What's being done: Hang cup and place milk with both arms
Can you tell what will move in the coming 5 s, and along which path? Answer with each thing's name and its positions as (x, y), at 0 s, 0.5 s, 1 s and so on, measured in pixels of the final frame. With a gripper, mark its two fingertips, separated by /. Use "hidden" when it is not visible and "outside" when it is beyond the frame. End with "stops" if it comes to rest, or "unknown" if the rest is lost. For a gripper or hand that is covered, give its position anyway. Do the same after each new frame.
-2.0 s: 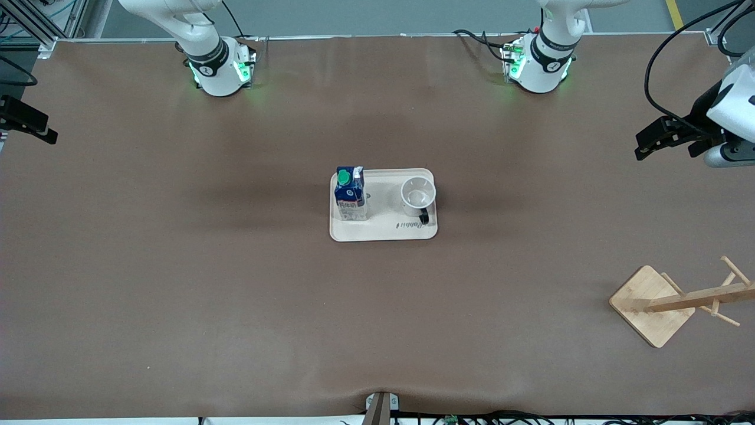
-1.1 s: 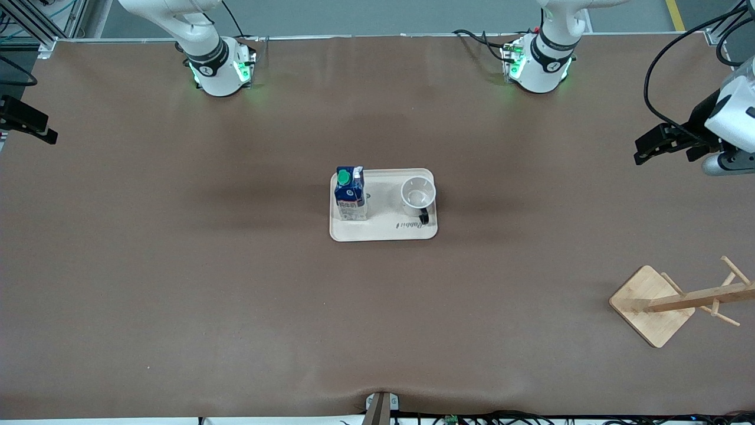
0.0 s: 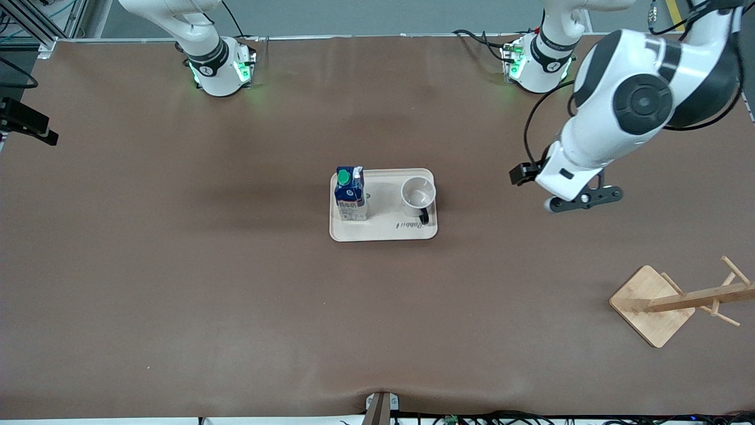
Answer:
white smiley mug: (418, 196) (418, 196) (418, 196) (418, 196) (416, 196) (411, 199) (416, 206) (445, 219) (499, 217) (561, 211) (614, 207)
robot's left gripper: (519, 181)/(559, 173) (475, 185)/(511, 178) (429, 190)/(460, 184) (419, 194)/(449, 188) (416, 195)/(437, 190) (423, 192)/(424, 192) (427, 202)/(428, 202) (457, 213)/(459, 213) (517, 219)/(519, 218) (582, 209)/(585, 209) (636, 206)/(639, 207)
robot's right gripper: (2, 140)/(54, 141) (3, 141)/(55, 141) outside/(51, 160) (17, 186)/(67, 186) (58, 194)/(102, 194) (87, 180)/(127, 179) (134, 183)/(172, 181) (188, 173)/(227, 172) (252, 176)/(291, 179) (298, 176)/(334, 180) (319, 176)/(354, 182)

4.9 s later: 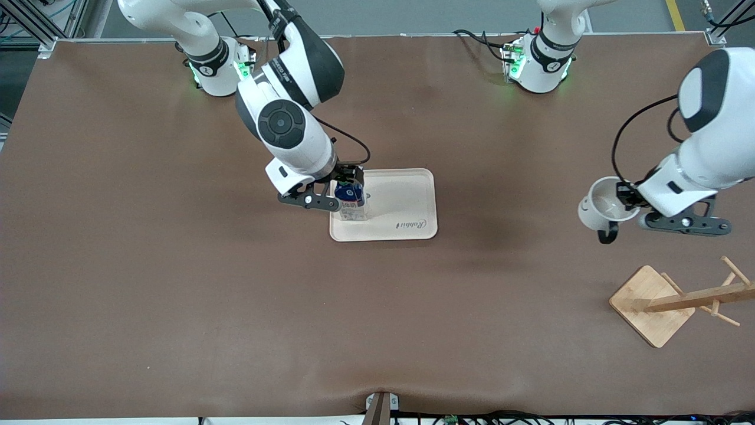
blue and white milk carton: (350, 194) (350, 194) (350, 194) (336, 192) (304, 189) (272, 185) (219, 191) (157, 209) (146, 204) (167, 196) (165, 195)
white smiley mug: (606, 205) (649, 215) (663, 219) (677, 224) (691, 230) (704, 235) (717, 238) (726, 237) (715, 255) (706, 279) (704, 281)
robot's left gripper: (626, 206)/(629, 207) (671, 217)/(674, 218) (686, 227)/(689, 228) (702, 230)/(705, 231) (721, 232)/(724, 233) (734, 242)/(737, 243) (745, 245)/(748, 246) outside (747, 245)/outside (728, 237)/outside (724, 224)/outside
robot's right gripper: (316, 176)/(352, 182) (328, 178)/(363, 183) (339, 183)/(372, 188) (343, 182)/(362, 184) (323, 177)/(341, 182) (274, 178)/(294, 184) (200, 180)/(219, 187) (126, 203)/(144, 205) (120, 195)/(137, 196) (145, 187)/(161, 187) (142, 185)/(158, 187)

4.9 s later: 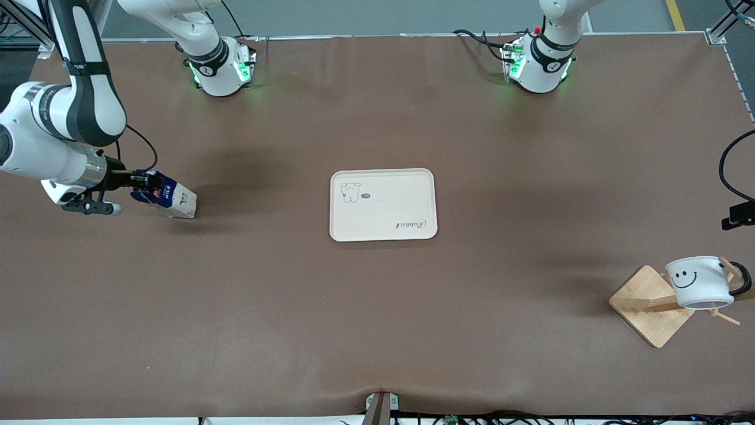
white smiley mug: (703, 282) (707, 275) stops
robot's left gripper: (726, 226)/outside (726, 221)/outside (721, 210)/outside (700, 206)/(753, 212) (674, 187)/(727, 190) (655, 151)/(706, 152) (637, 145)/(687, 140) stops
robot's right gripper: (142, 185)/(158, 186) (143, 185)/(160, 186) (137, 180)/(167, 182) (127, 180)/(158, 182) (80, 186)/(119, 187) (43, 182)/(86, 184) (16, 162)/(63, 164) outside/(32, 149) outside/(33, 143) outside/(34, 138) (16, 131)/(63, 130)

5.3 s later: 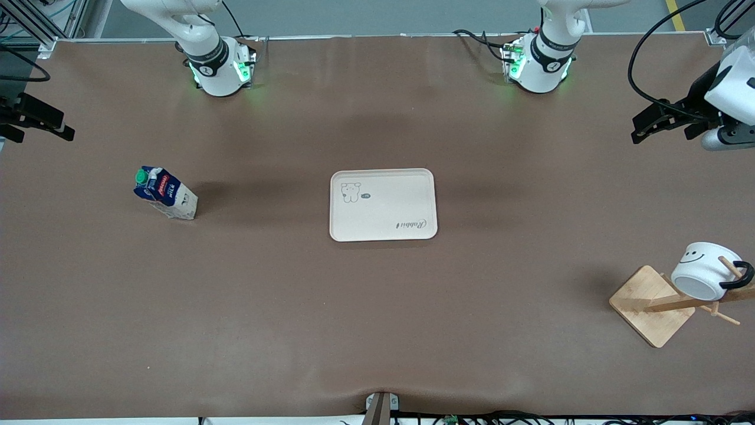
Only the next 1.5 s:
robot's right gripper: (24, 138)/(71, 136) (18, 137)/(66, 136) (11, 136)/(60, 136) (5, 135)/(54, 136)

